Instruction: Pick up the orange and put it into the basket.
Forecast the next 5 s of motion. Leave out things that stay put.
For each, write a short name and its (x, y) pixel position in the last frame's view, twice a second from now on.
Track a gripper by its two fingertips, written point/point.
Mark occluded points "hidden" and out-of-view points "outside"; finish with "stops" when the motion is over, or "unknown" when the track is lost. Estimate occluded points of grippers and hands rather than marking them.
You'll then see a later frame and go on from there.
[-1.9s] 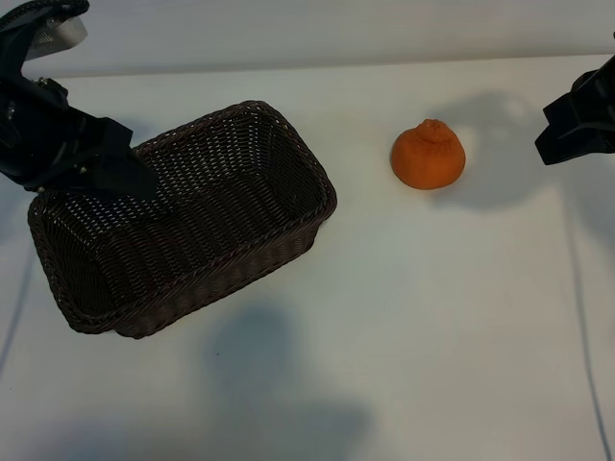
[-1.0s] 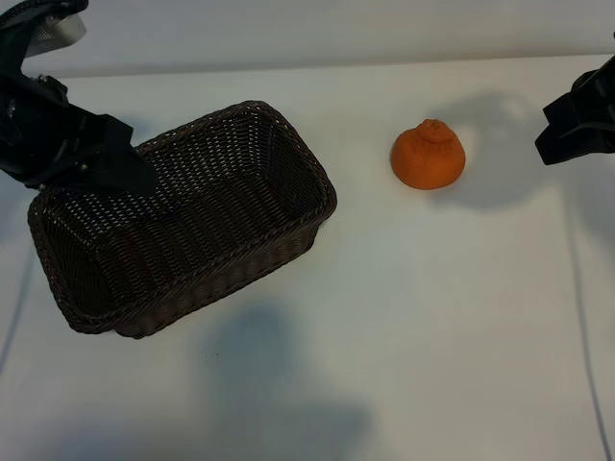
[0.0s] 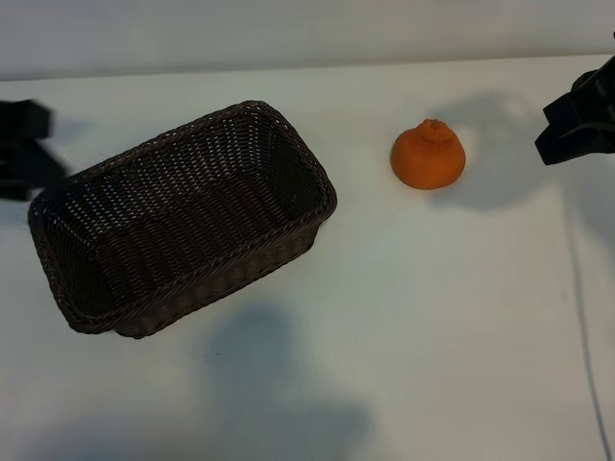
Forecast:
dark brown wicker basket: (183, 219) (183, 219) (183, 219) (183, 219) (183, 219) (184, 218) (185, 218) (182, 220) (180, 224) (180, 221) (162, 159)
left gripper: (66, 178)/(29, 199) outside outside outside (24, 222)/(5, 234) (56, 241)/(27, 257) (80, 256)/(47, 274) (82, 260)/(57, 272) (82, 263)/(64, 270) (76, 252)/(58, 259) (47, 184)/(27, 192)

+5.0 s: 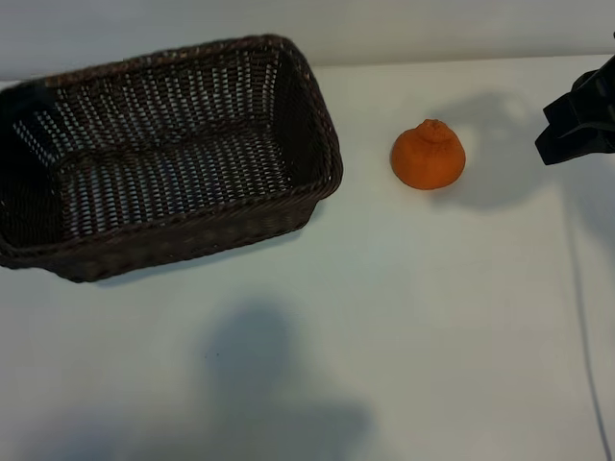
dark brown wicker basket: (161, 158) (169, 161) (201, 166) (233, 171) (261, 184) (284, 206) (304, 210) (303, 213) (306, 217) (309, 220) (312, 222)
left gripper: (46, 185)/(27, 193) (58, 176)/(38, 183) (92, 175)/(73, 182) (127, 175)/(109, 181) (158, 185)/(141, 191) (184, 206)/(168, 212) (204, 207)/(188, 213) (205, 209)/(190, 215) (210, 211)/(194, 216) (215, 212)/(199, 218) (219, 213)/(197, 220)

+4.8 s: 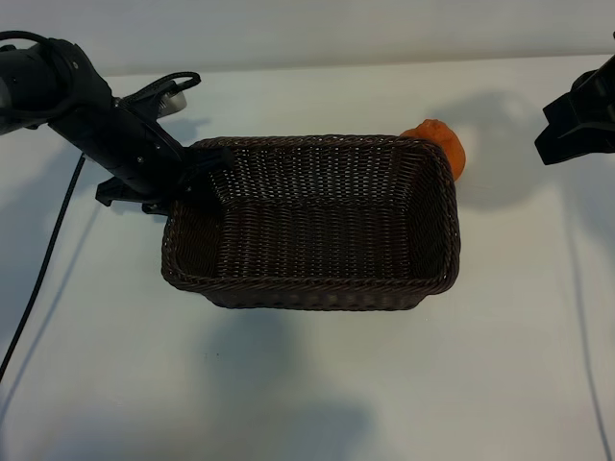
left gripper: (218, 213)/(202, 219) (219, 212)/(186, 221) (207, 211)/(162, 221) (174, 210)/(128, 217) (144, 196)/(96, 200) (139, 223)/(91, 225) (157, 268)/(117, 269) (169, 254)/(142, 256) (181, 240)/(167, 243) (188, 233)/(181, 236) (188, 235)/(181, 238)
right gripper: (542, 158)/(547, 163) (542, 158)/(547, 163) (542, 158)/(547, 163) (542, 158)/(547, 163) (542, 158)/(547, 163) (542, 158)/(547, 163) (539, 155)/(544, 160) (534, 147)/(538, 152) (528, 140)/(533, 144) (511, 133)/(516, 137) (481, 126)/(486, 131)

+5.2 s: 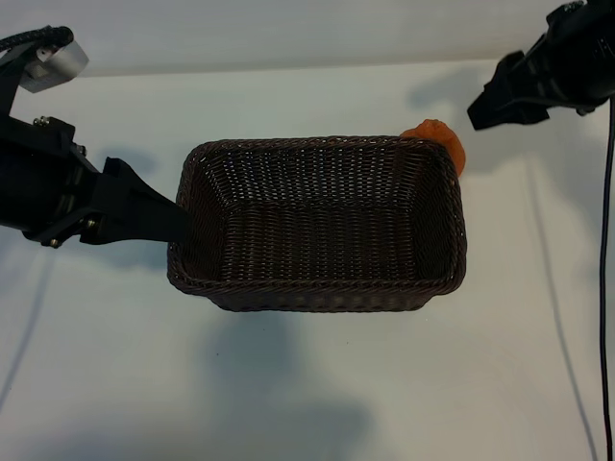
right gripper: (472, 124)/(477, 129) (464, 106)/(468, 110) (448, 125)/(453, 128) (444, 119)/(449, 123) (435, 124)/(439, 127) (432, 126)/(437, 129) (431, 126)/(436, 130) (429, 124)/(434, 128) (427, 122)/(433, 125) (421, 120)/(437, 124) (409, 122)/(451, 128)

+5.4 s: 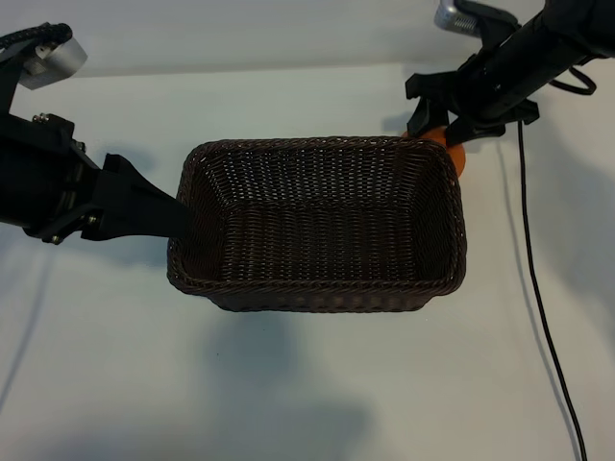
orange with knobby top: (428, 156) (429, 156) (431, 155) (431, 151) (435, 137) (452, 104) (474, 55) (478, 62) (444, 63) (397, 90) (388, 143)
right gripper: (410, 135)/(448, 145) (419, 142)/(457, 151) (428, 147)/(455, 155) (434, 144)/(449, 152) (436, 127)/(445, 134) (450, 94)/(458, 100) (476, 41)/(484, 48) (483, 46)/(491, 53) (449, 45)/(458, 53) (402, 70)/(411, 79) (387, 123)/(397, 132)

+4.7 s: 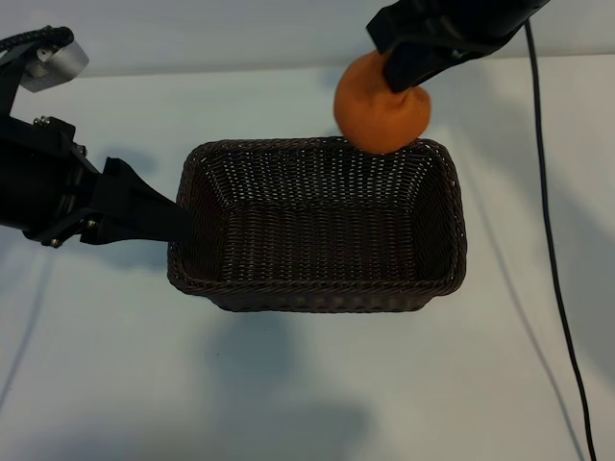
orange with knobby top: (381, 103) (390, 164) (372, 176) (358, 196) (356, 227) (365, 231) (363, 244) stops
right gripper: (385, 83)/(395, 91) (387, 144)/(398, 153) (368, 159)/(378, 168) (348, 178)/(363, 189) (333, 202)/(361, 219) (338, 209)/(364, 223) (339, 218)/(350, 226) (358, 210)/(365, 216) (412, 185)/(420, 190) (479, 149)/(487, 155) (541, 114)/(547, 121)

